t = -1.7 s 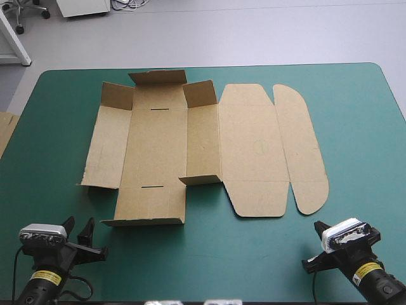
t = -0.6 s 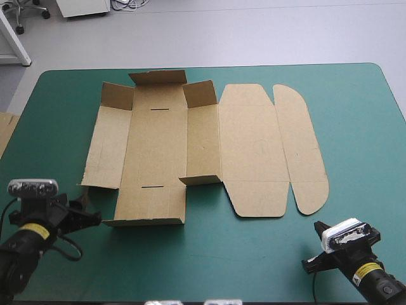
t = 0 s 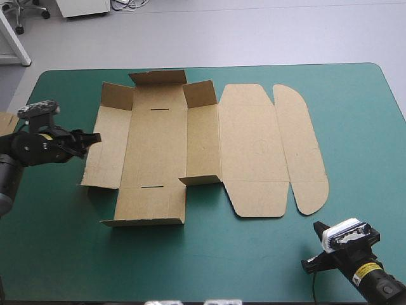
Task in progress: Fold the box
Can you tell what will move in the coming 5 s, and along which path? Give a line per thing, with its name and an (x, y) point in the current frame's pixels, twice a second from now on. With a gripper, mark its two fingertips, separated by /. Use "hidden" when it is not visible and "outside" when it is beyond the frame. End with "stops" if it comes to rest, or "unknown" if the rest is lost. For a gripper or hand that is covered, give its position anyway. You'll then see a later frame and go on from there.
brown cardboard box: (204, 147) (204, 147) (204, 147) (210, 149) (218, 157) (229, 174) (240, 192) (245, 203) (239, 203) (243, 207) (244, 208)
left gripper: (86, 137)/(90, 149) (96, 149)/(96, 158) (105, 160)/(103, 166) (116, 161)/(114, 164) (135, 155)/(134, 157) (166, 139)/(165, 141) (197, 122)/(197, 125) (215, 112)/(215, 114) (212, 115)/(212, 118) (210, 129)/(211, 131) (210, 132)/(211, 134)
right gripper: (315, 223)/(318, 221) (315, 223)/(318, 221) (315, 223)/(318, 221) (315, 223)/(319, 221) (319, 221)/(322, 219) (325, 218)/(329, 216) (332, 215)/(335, 213) (341, 213)/(344, 211) (353, 214)/(356, 212) (363, 214)/(366, 212) (332, 143)/(334, 140)

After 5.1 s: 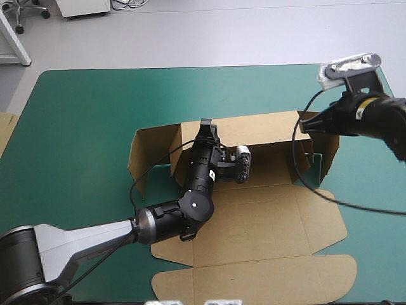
brown cardboard box: (244, 208) (244, 208) (244, 208) (243, 208) (242, 209) (238, 210) (233, 210) (228, 211) stops
left gripper: (210, 132)/(211, 134) (210, 132)/(211, 134) (210, 132)/(210, 134) (209, 132)/(209, 134) (208, 132)/(209, 135) (207, 132)/(207, 134) (205, 131)/(205, 133) (203, 130)/(204, 133) (206, 131)/(206, 133) (204, 131)/(205, 133) (201, 129)/(202, 132)
right gripper: (319, 116)/(320, 113) (343, 98)/(343, 94) (334, 107)/(335, 104) (325, 120)/(325, 117) (316, 140)/(316, 138) (307, 155)/(307, 153) (299, 165)/(299, 162) (292, 172)/(292, 170) (291, 172)/(291, 169) (283, 170)/(284, 168) (273, 166)/(275, 164)

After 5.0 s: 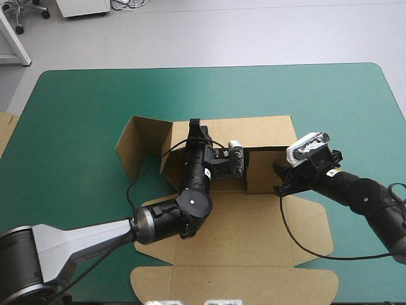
left gripper: (201, 129)/(202, 132) (198, 129)/(198, 133) (209, 130)/(209, 151) (197, 130)/(210, 149) (133, 113)/(141, 120) (79, 121)/(79, 127) (82, 123)/(82, 128) (85, 125)/(85, 128) (87, 122)/(87, 125) stops
right gripper: (273, 166)/(275, 164) (275, 160)/(281, 156) (273, 160)/(281, 157) (272, 159)/(280, 156) (272, 159)/(279, 156) (276, 159)/(282, 157) (275, 153)/(283, 155) (274, 148)/(284, 152) (280, 150)/(291, 164) (278, 152)/(287, 171) (275, 147)/(283, 162)

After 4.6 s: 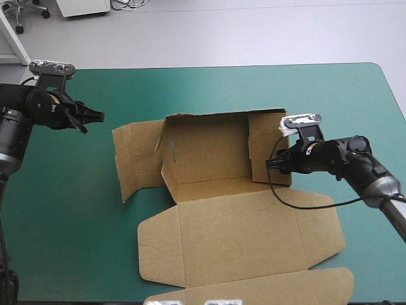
brown cardboard box: (235, 211) (229, 200) (224, 190) (219, 179) (216, 184) (221, 186) (221, 186) (221, 186) (221, 186) (229, 193) (229, 172)
left gripper: (87, 119)/(87, 122) (86, 120)/(86, 122) (85, 120)/(85, 122) (84, 120)/(84, 123) (86, 120)/(86, 123) (89, 126)/(89, 129) (89, 127)/(89, 129) (91, 127)/(91, 130) (91, 126)/(91, 129) (92, 124)/(92, 127) (74, 119)/(74, 122)
right gripper: (277, 152)/(285, 172) (275, 145)/(282, 159) (273, 137)/(280, 146) (272, 130)/(277, 134) (268, 137)/(273, 141) (269, 133)/(273, 135) (276, 121)/(280, 122) (266, 119)/(270, 121) (259, 127)/(267, 129) (261, 129)/(269, 129) (270, 108)/(277, 108)

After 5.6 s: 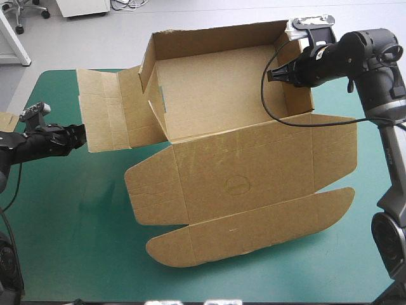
brown cardboard box: (225, 145) (225, 146) (227, 147) (235, 151) (236, 153) (234, 154) (229, 155) (215, 162) (205, 173) (203, 184) (203, 194)
left gripper: (100, 130)/(100, 133) (115, 120)/(115, 122) (128, 106)/(128, 109) (137, 85)/(137, 88) (154, 81)/(154, 85) (164, 82)/(164, 85) (171, 87)/(171, 90) (163, 107)/(156, 108) (153, 121)/(143, 122) (154, 130)/(146, 130) (157, 137)/(150, 137)
right gripper: (288, 79)/(294, 79) (288, 79)/(294, 78) (287, 80)/(293, 79) (284, 85)/(290, 84) (284, 85)/(290, 85) (282, 90)/(287, 90) (277, 95)/(283, 94) (263, 103)/(269, 103) (250, 115)/(256, 115) (245, 126)/(251, 126) (244, 137)/(250, 136)

